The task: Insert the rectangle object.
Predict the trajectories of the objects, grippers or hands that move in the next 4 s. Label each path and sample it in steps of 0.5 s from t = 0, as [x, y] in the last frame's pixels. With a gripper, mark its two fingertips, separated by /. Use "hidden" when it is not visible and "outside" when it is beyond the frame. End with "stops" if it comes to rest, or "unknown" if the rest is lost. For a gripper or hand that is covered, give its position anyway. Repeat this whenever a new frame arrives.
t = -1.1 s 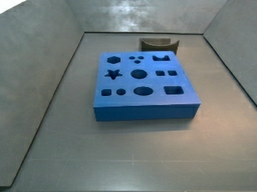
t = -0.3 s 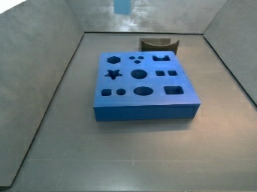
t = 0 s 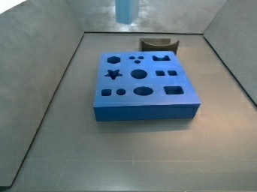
light blue rectangular block: [127, 2] [143, 3] [159, 5] [177, 15] [191, 36] [199, 50] [194, 59] [183, 66] [178, 72]
gripper: outside outside outside [189, 8]/[173, 3] [201, 37]/[187, 29] [206, 54]/[198, 44] [200, 62]/[193, 52] [189, 71]/[183, 62] [183, 75]/[178, 65]

